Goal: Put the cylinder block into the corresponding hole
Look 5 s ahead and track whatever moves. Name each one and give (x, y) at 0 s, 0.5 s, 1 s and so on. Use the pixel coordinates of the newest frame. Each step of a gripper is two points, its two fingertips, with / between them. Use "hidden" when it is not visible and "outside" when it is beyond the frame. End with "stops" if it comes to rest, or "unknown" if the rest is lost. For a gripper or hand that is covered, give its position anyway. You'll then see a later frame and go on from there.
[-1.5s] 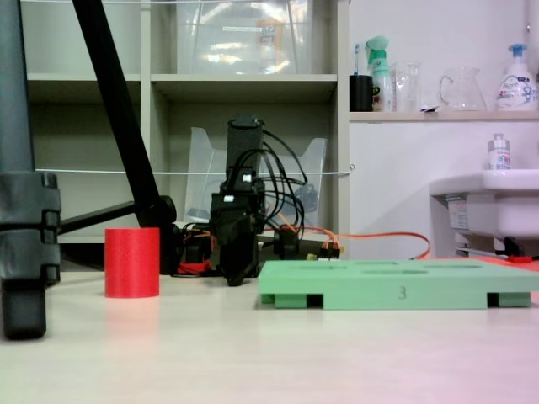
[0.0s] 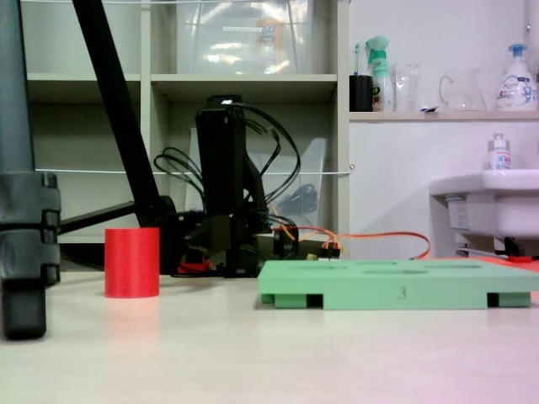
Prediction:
red cylinder block: (132, 263) (127, 262) (143, 257) (246, 235) (350, 213) (437, 208) (454, 230) (455, 253) (450, 260) stops
gripper: (138, 238)/(189, 238) (97, 246)/(147, 246) (90, 249)/(132, 249) (136, 181)/(183, 179) (367, 147)/(401, 149) (435, 193)/(460, 194) (460, 213)/(483, 214) (459, 238)/(483, 238) (433, 222)/(461, 224) (307, 90)/(326, 125) (221, 216)/(227, 250)

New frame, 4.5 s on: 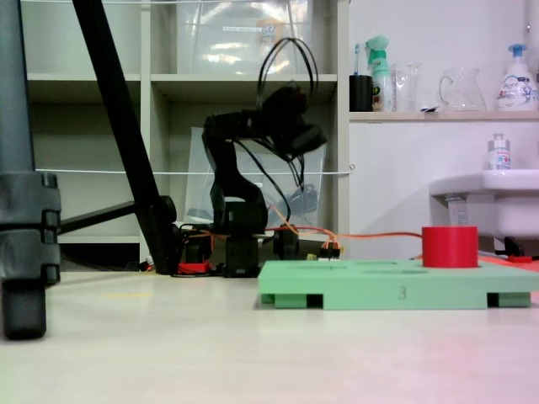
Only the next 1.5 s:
gripper: (307, 90)/(326, 125) (221, 216)/(227, 250) (226, 262)/(232, 288) (226, 263)/(232, 288)

